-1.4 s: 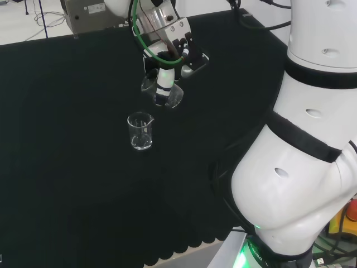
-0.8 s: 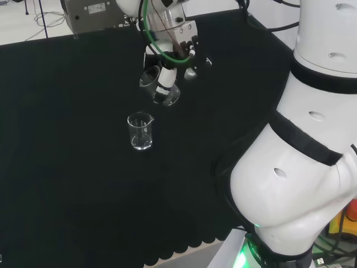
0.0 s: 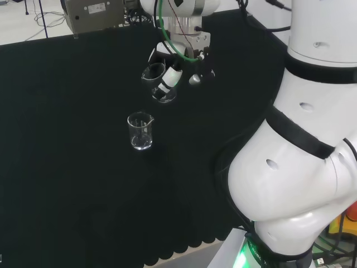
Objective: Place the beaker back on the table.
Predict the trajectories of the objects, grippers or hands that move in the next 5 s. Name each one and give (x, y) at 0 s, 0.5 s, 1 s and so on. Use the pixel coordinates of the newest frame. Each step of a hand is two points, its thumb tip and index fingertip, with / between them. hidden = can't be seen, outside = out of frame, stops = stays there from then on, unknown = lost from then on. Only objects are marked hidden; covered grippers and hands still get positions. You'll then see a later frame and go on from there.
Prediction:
clear glass beaker: (159, 83) (156, 84) (153, 87) (154, 91) (155, 95) (156, 99) (157, 99) (157, 100) (157, 100) (158, 101) (158, 97)
five-fingered robot hand: (156, 97)/(150, 73) (155, 97)/(148, 74) (151, 99)/(146, 78) (151, 103)/(147, 81) (151, 107)/(148, 86) (152, 110)/(150, 89) (153, 110)/(151, 90) (153, 110)/(152, 91) (153, 111)/(151, 91) (155, 112)/(151, 91) (155, 108)/(148, 87)

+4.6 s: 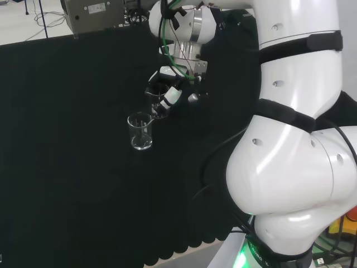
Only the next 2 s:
five-fingered robot hand: (155, 112)/(151, 92) (155, 107)/(147, 85) (158, 104)/(147, 84) (157, 95)/(146, 74) (156, 86)/(146, 64)

